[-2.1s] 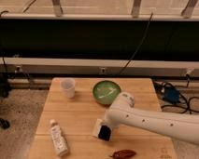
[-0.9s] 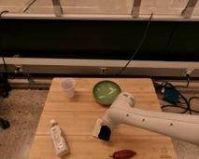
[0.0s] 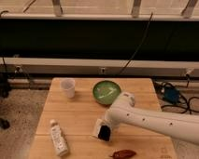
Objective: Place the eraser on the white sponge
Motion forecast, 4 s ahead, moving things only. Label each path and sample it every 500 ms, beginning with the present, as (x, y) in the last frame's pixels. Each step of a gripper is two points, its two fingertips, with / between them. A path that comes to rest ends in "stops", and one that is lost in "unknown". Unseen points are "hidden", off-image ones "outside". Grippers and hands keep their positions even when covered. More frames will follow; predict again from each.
robot's right gripper: (108, 129)/(103, 127) (108, 130)/(103, 127) (110, 131)/(100, 126) (110, 131)/(100, 125) (110, 131)/(100, 125) (110, 130)/(101, 125) (114, 131)/(99, 123) (114, 131)/(99, 123) (116, 132)/(98, 122)

